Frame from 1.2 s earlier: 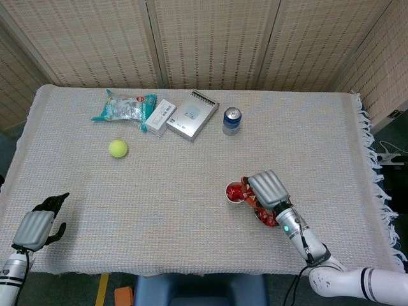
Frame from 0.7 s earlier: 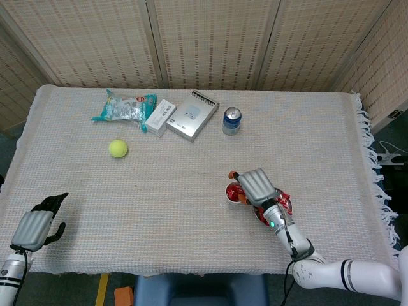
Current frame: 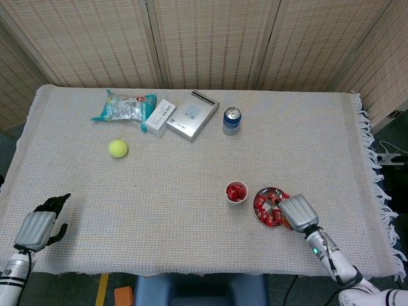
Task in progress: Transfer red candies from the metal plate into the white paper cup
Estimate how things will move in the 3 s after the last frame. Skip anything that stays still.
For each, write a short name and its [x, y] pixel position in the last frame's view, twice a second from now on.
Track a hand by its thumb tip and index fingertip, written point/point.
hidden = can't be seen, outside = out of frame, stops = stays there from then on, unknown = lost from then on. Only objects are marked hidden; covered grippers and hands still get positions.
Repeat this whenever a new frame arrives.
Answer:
red wrapped candy: [277, 215] [277, 215] [277, 214] [275, 212] [262, 203] [237, 191] [237, 192]
right robot hand: [283, 221]/[276, 203] [282, 222]/[275, 205] [280, 220]/[273, 205] [278, 218]/[272, 203] [262, 209]/[258, 194] [239, 198]/[234, 185] [244, 196]/[234, 175]

